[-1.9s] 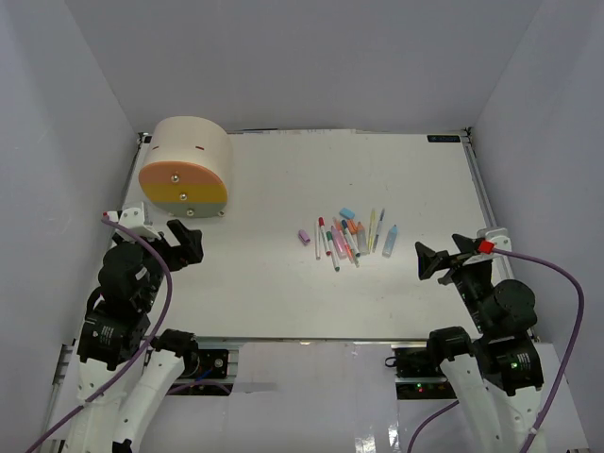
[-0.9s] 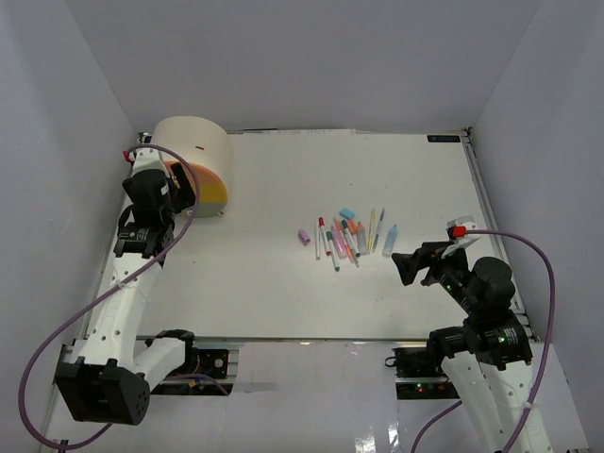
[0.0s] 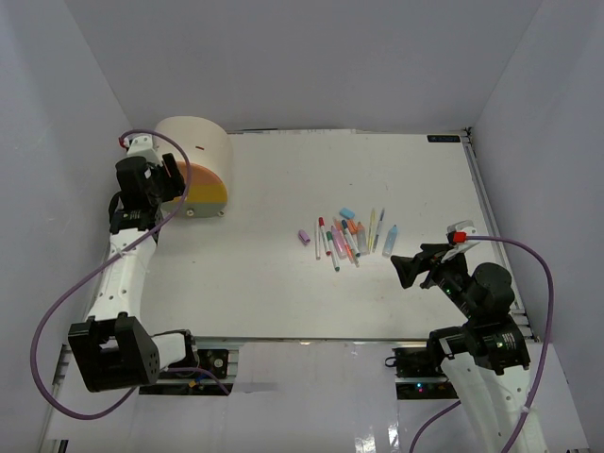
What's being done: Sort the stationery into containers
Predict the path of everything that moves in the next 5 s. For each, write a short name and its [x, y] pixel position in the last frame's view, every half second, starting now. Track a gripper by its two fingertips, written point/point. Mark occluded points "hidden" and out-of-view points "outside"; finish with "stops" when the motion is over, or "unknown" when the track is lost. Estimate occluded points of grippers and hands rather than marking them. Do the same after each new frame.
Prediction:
orange drawer: [182, 175] [182, 175] [182, 175] [182, 176] [182, 181] [183, 187] stops
robot's left gripper: [157, 182]/[181, 177] [163, 181]/[183, 178] [169, 179]/[183, 178] [172, 177]/[179, 177] [171, 188]/[178, 188] [174, 200]/[181, 200] [176, 204]/[184, 204] [170, 213]/[196, 210] [171, 190]/[201, 184] [199, 195]/[223, 190] [185, 205]/[214, 200]
robot's right gripper: [392, 256]/[420, 244] [391, 256]/[419, 245] [392, 256]/[419, 245] [392, 255]/[420, 244] [391, 255]/[419, 244] [391, 256]/[418, 244] [390, 256]/[418, 244] [391, 256]/[418, 244] [393, 251]/[421, 244] [381, 252]/[411, 251] [345, 267]/[369, 260]

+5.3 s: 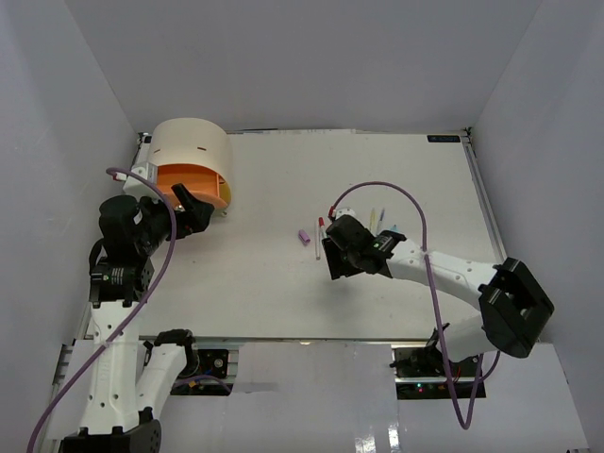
green-capped marker: hidden hidden hidden [333, 251] [334, 247] [331, 234] [317, 217] [313, 214] [308, 209] hidden hidden
robot's left gripper: [183, 211]/[212, 205] [182, 214]/[211, 208] [182, 215]/[211, 209] [182, 215]/[211, 209] [184, 215]/[213, 210] [206, 214]/[230, 210] [263, 201]/[284, 196] [308, 203]/[327, 202] [316, 203]/[319, 203] [275, 177]/[278, 177] [178, 141]/[182, 141]
robot's right gripper: [332, 270]/[351, 265] [330, 267]/[343, 264] [328, 267]/[340, 264] [329, 258]/[338, 257] [334, 256]/[338, 255] [331, 236]/[334, 235] [315, 224]/[318, 223] [311, 223]/[314, 221] [310, 223]/[315, 221] [316, 237]/[339, 225] [326, 254]/[349, 242]

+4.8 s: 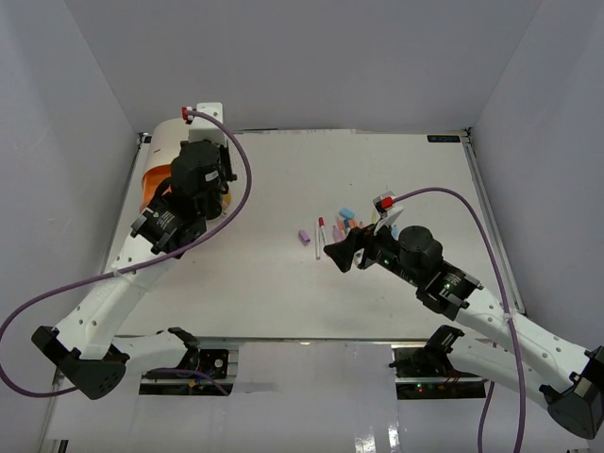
green-capped marker: hidden hidden [164, 168] [179, 177] [193, 186] stops
robot's left gripper: [215, 148]/[219, 148] [155, 141]/[159, 141] [157, 157]/[160, 155] [168, 165]/[170, 163] [163, 170]/[178, 156] [148, 174]/[175, 154] [150, 194]/[184, 183] [167, 221]/[200, 215] [172, 225]/[205, 220] [177, 225]/[209, 221] [201, 224]/[228, 219]
robot's right gripper: [325, 247]/[348, 235] [327, 257]/[349, 245] [328, 262]/[351, 250] [330, 265]/[352, 252] [331, 264]/[353, 252] [332, 266]/[356, 256] [324, 254]/[348, 247] [318, 242]/[333, 238] [324, 242]/[334, 239] [323, 241]/[331, 239] [327, 234]/[330, 233]

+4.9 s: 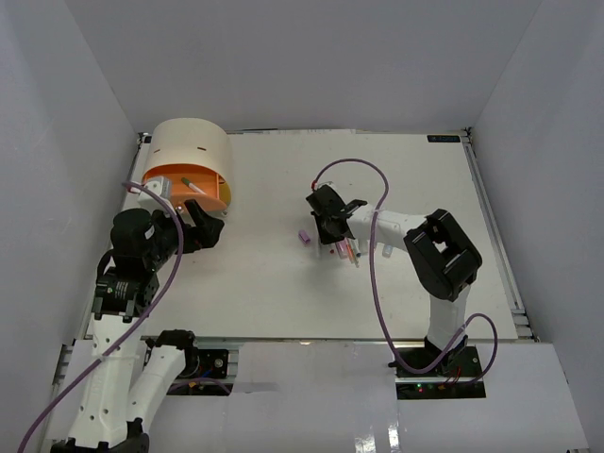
red-capped marker: [328, 234] [320, 225] [311, 216] [311, 215] hidden hidden hidden [184, 184] [193, 191] hidden hidden
robot's left gripper: [192, 225]/[222, 221] [228, 211]/[250, 202] [293, 198]/[317, 192] [317, 203]/[321, 203] [291, 187]/[295, 187] [166, 131]/[171, 131] [160, 150]/[165, 150] [157, 155]/[175, 155] [158, 157]/[184, 156] [174, 166]/[208, 163] [181, 198]/[214, 194]
robot's right gripper: [327, 238]/[330, 237] [312, 213]/[315, 212] [309, 222]/[311, 220] [311, 221]/[314, 220] [305, 227]/[330, 213] [316, 238]/[342, 224] [318, 244]/[344, 230] [318, 245]/[344, 232] [318, 250]/[345, 238] [313, 243]/[343, 233] [314, 254]/[338, 248]

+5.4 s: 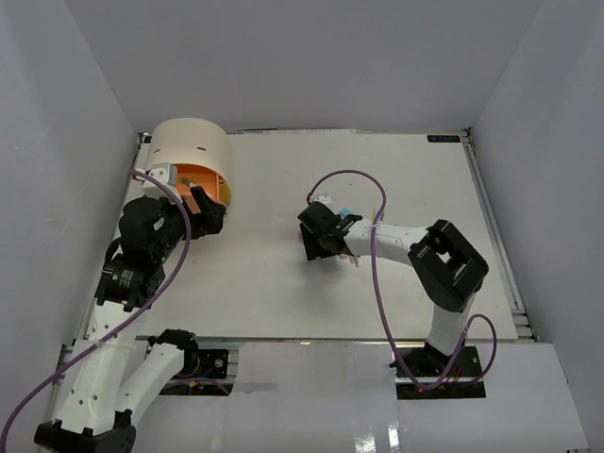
thin white pen: hidden hidden hidden [316, 219] [309, 219] [298, 214] hidden hidden hidden hidden hidden
robot's left gripper: [191, 209]/[223, 206] [205, 213]/[234, 209] [248, 218]/[271, 210] [304, 216]/[327, 210] [320, 215]/[324, 215] [269, 178]/[274, 179] [165, 162]/[170, 162] [157, 168]/[178, 170] [159, 168]/[196, 164] [200, 220]/[230, 219] [206, 229]/[234, 228]
robot's right gripper: [313, 253]/[333, 248] [321, 249]/[326, 248] [324, 233]/[327, 232] [318, 233]/[321, 231] [317, 234]/[322, 232] [317, 244]/[343, 230] [322, 254]/[347, 239] [331, 257]/[358, 244] [353, 242]/[381, 239] [357, 240]/[367, 237] [354, 242]/[361, 240]

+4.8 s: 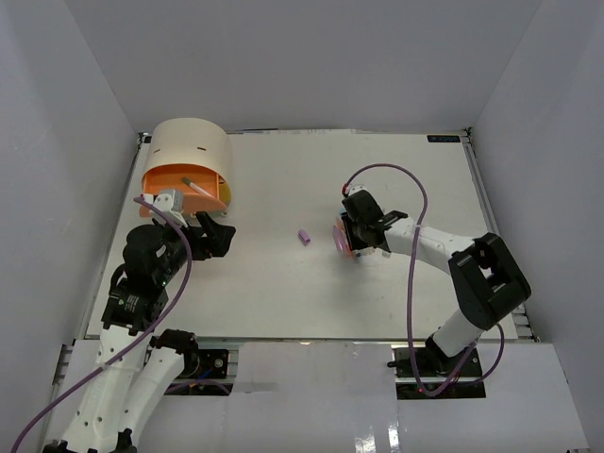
blue-capped marker: [351, 239] [352, 238] [350, 232] [338, 221] [317, 215] [311, 210] hidden hidden hidden hidden hidden
robot's left gripper: [205, 228]/[233, 227] [208, 229]/[235, 229] [213, 231]/[240, 231] [234, 224]/[255, 216] [297, 208]/[320, 203] [321, 211]/[323, 211] [287, 185]/[291, 186] [184, 152]/[189, 153] [177, 166]/[187, 169] [163, 164]/[191, 170] [143, 198]/[181, 189]
robot's right gripper: [353, 242]/[362, 239] [353, 242]/[360, 240] [352, 241]/[354, 240] [338, 217]/[341, 216] [317, 226]/[319, 224] [317, 225]/[320, 224] [318, 238]/[342, 223] [330, 249]/[356, 235] [333, 253]/[358, 238] [335, 255]/[360, 240] [341, 258]/[367, 244]

